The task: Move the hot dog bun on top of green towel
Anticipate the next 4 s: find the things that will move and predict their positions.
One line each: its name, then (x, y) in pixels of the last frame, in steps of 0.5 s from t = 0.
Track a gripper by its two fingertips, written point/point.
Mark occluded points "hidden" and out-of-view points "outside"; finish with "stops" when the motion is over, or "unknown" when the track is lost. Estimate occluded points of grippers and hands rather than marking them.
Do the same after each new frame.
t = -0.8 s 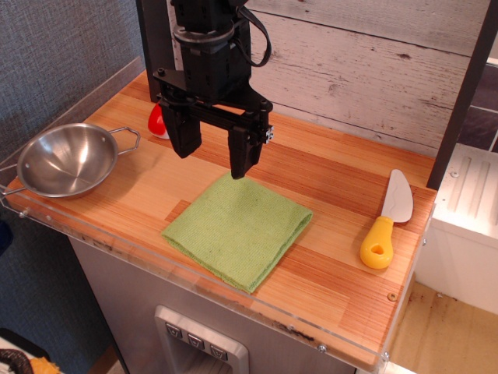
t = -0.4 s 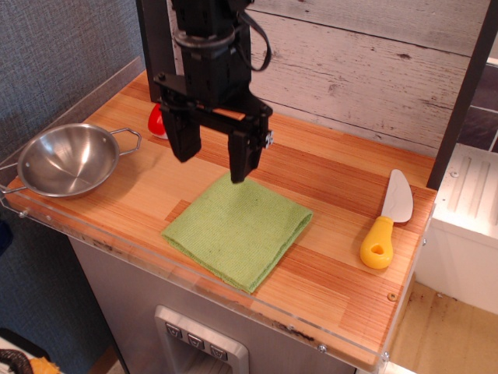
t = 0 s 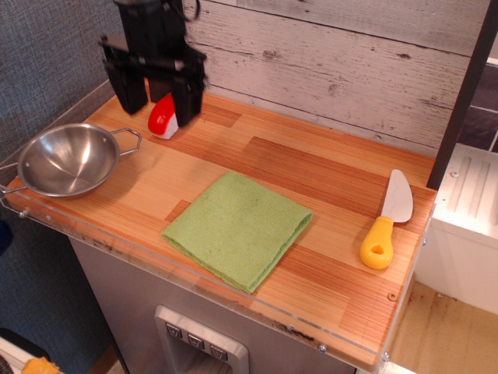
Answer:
red and white toy food: (169, 118) (169, 118) (170, 111) (173, 95) (177, 79) (217, 122) (228, 164) (249, 211) (258, 224)
black robot gripper: (134, 111)/(184, 125) (125, 100)/(171, 111) (126, 92)/(169, 101) (142, 88)/(184, 95) (158, 83)/(199, 89) (201, 126)/(243, 136) (212, 168)/(255, 182) (226, 188)/(273, 204) (223, 190)/(278, 210)

